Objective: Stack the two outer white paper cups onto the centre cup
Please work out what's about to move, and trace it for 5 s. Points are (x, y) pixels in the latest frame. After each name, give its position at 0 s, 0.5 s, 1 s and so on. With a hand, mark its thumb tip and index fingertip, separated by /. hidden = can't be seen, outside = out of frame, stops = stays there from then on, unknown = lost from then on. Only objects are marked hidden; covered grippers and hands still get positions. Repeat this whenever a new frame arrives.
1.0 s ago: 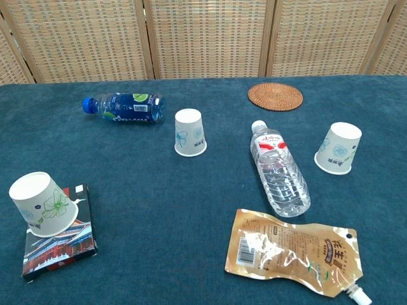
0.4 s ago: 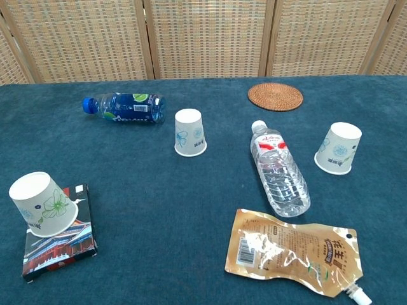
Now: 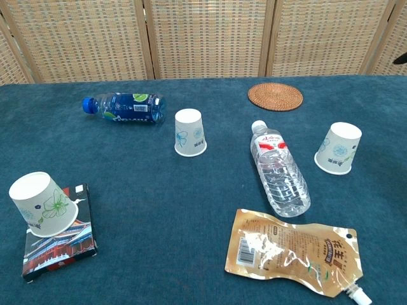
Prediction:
white paper cup with flower print: (338, 149) (338, 149) (338, 149) (324, 128) (268, 72) (194, 79) (186, 102) (191, 108) (190, 124) (189, 130) (189, 130)
right robot hand: (406, 108)/(394, 62) (371, 147)/(337, 103) (350, 144)/(335, 124) (336, 122)/(322, 101) (280, 64)/(263, 41) (197, 70)/(183, 50) (185, 94)/(173, 77) (207, 87)/(187, 61) (245, 72)/(209, 24) (284, 61)/(238, 1) outside

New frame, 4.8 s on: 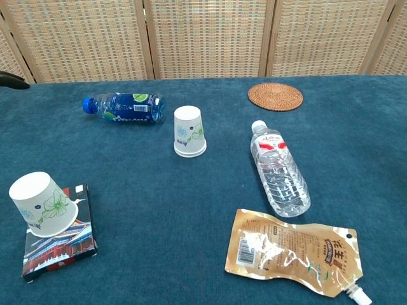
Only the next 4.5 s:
white paper cup with flower print: (44, 205) (44, 205) (44, 205) (43, 206) (54, 174) (76, 126) (141, 104) (182, 95) (187, 112) (189, 126)
left robot hand: (0, 137)/(29, 86) (21, 200)/(78, 146) (14, 205)/(62, 163) (17, 212)/(51, 179) (31, 178)/(60, 147) (58, 126)/(80, 99) (130, 101)/(146, 79) (176, 91)/(187, 72) (174, 88)/(190, 53) (165, 71)/(191, 14)

